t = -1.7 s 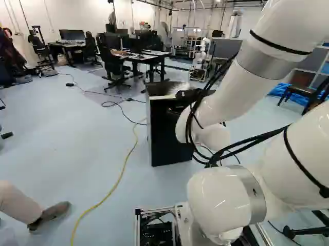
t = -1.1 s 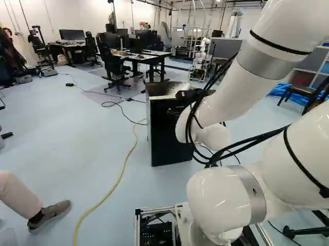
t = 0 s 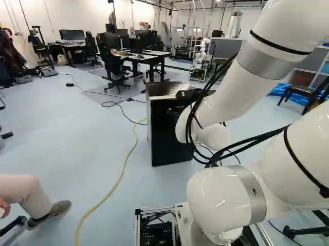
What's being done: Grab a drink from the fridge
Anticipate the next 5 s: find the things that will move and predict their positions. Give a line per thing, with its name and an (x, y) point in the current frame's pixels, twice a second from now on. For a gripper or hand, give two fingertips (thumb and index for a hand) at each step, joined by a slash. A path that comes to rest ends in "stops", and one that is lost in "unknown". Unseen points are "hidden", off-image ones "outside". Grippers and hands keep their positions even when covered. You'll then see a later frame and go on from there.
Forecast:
black mini fridge door: (173, 131) (179, 131) (184, 131) (189, 130) stops
white game controller: (1, 213) (17, 219) (33, 226) (49, 232) (53, 224) stops
human hand on the left: (3, 217)/(7, 214) (17, 220)/(27, 217) (32, 223)/(46, 221) (47, 226)/(65, 224) (55, 216)/(67, 217) stops
human hand on the right: outside outside outside (45, 235)/(56, 240) (51, 229)/(61, 233) (51, 231)/(61, 235) stops
robot's right gripper: (170, 110)/(192, 110) (170, 110)/(192, 110) (170, 110)/(192, 110) (170, 110)/(192, 110) (170, 110)/(193, 110) (170, 109)/(192, 111) (168, 111)/(189, 114) (165, 112)/(186, 116) (162, 109)/(182, 113) (159, 106)/(179, 111) (157, 107)/(177, 112)

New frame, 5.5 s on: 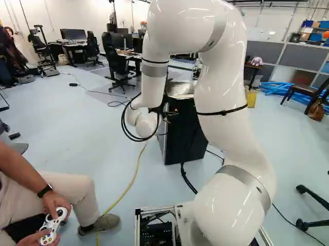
human hand on the left: (54, 218)/(68, 217) (53, 220)/(68, 217) (53, 220)/(68, 217) (52, 221)/(68, 217) (52, 221)/(68, 217) (52, 221)/(68, 217) (51, 221)/(68, 217) (51, 221)/(67, 218) (49, 222)/(67, 218) (48, 222)/(67, 218) (46, 221)/(66, 218)
robot's right gripper: (157, 105)/(176, 110) (159, 101)/(177, 109) (161, 101)/(178, 109) (162, 105)/(178, 112) (164, 104)/(180, 111) (166, 103)/(181, 110) (167, 102)/(183, 110) (168, 102)/(183, 110) (169, 102)/(185, 110) (171, 102)/(186, 110) (172, 104)/(188, 112)

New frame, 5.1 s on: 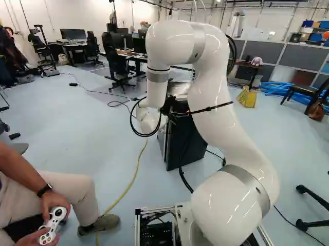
black mini fridge door: (190, 134) (192, 137) (194, 140) (194, 140) (195, 141) (196, 142) (197, 144) (203, 148) (211, 150) (220, 151) (226, 150)
robot's right gripper: (172, 104)/(188, 112) (173, 108)/(191, 115) (175, 112)/(194, 118) (176, 113)/(195, 119) (178, 113)/(198, 120) (183, 115)/(203, 122) (189, 117)/(210, 125) (199, 121)/(221, 131) (211, 126)/(234, 138) (225, 130)/(247, 145) (235, 130)/(255, 147)

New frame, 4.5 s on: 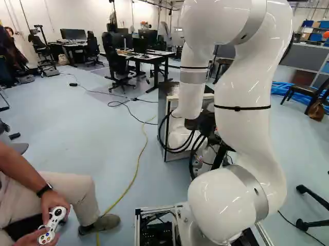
black mini fridge door: (220, 151) (226, 150) (232, 149) (237, 147) (239, 145) stops
human hand on the right: (47, 230)/(59, 235) (47, 230)/(59, 235) (47, 230)/(59, 235) (49, 229)/(59, 235) (49, 228)/(58, 235) (49, 227)/(58, 235) (49, 225)/(58, 235) stops
robot's right gripper: (225, 130)/(247, 145) (235, 130)/(255, 147) (244, 128)/(261, 147) (253, 127)/(267, 146) (261, 126)/(273, 145) (265, 126)/(276, 145) (257, 123)/(274, 141) (243, 120)/(265, 135) (228, 118)/(251, 130) (214, 116)/(237, 124) (200, 118)/(222, 123)

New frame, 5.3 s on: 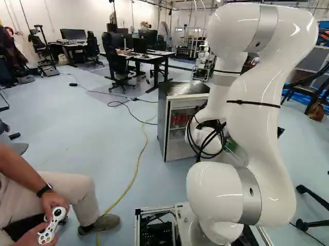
white game controller: (52, 226) (52, 226) (52, 226) (52, 226) (53, 226) (56, 227) (61, 229) (67, 231) stops
human hand on the left: (50, 220)/(67, 216) (52, 219)/(67, 215) (52, 219)/(67, 215) (52, 219)/(67, 216) (53, 220)/(67, 218) (55, 221)/(69, 219) (60, 223)/(75, 220) (65, 227)/(81, 222) (66, 227)/(82, 222) (66, 227)/(82, 222) (68, 224)/(81, 222)
human hand on the right: (48, 224)/(58, 235) (48, 226)/(58, 235) (48, 224)/(58, 235) (48, 225)/(58, 235) (49, 225)/(59, 235) (52, 227)/(62, 235) (57, 229)/(68, 237) (64, 233)/(74, 240) stops
robot's right gripper: (193, 120)/(214, 123) (187, 122)/(206, 124) (185, 122)/(202, 124) (180, 122)/(196, 123) (177, 122)/(191, 122) (176, 121)/(191, 120) (177, 121)/(191, 121) (178, 122)/(192, 122) (180, 123)/(193, 122) (181, 122)/(195, 122) (183, 121)/(197, 121)

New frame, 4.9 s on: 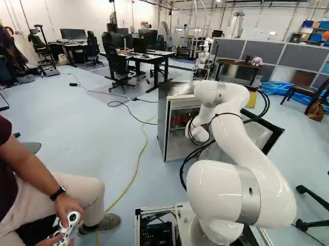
human hand on the left: (66, 227)/(81, 222) (71, 217)/(81, 222) (70, 218)/(81, 222) (70, 219)/(81, 223) (70, 218)/(80, 223) (66, 223)/(81, 222) (66, 224)/(81, 222) (65, 224)/(81, 221) (72, 217)/(82, 219) (72, 219)/(82, 219) (67, 224)/(82, 220)

